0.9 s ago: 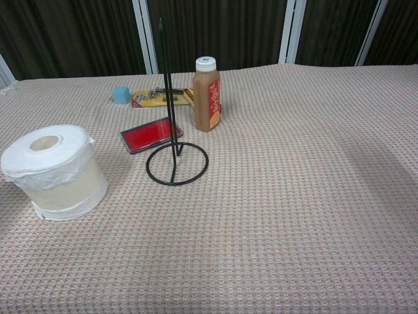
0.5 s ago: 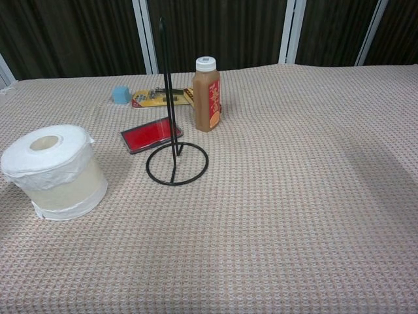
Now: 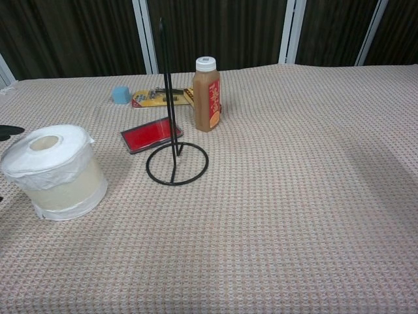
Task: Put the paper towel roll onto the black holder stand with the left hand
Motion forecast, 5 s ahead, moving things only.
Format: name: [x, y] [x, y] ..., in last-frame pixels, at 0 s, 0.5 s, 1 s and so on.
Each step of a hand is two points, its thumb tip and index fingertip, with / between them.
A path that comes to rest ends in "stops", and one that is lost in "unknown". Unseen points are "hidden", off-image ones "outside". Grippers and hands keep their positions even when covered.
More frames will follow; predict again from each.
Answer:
white paper towel roll: [56, 172] [62, 167] [67, 163] [62, 154] [27, 69] [69, 0] [152, 0] [163, 0] [168, 30] [174, 139] [174, 139]
left robot hand: [2, 198]/[24, 130] [37, 183]/[49, 122] [55, 173]/[63, 120] [52, 158]/[55, 112] outside outside [131, 0]/[140, 0] [145, 0]/[153, 0] [157, 26]/[160, 0] [145, 32]/[134, 0] outside

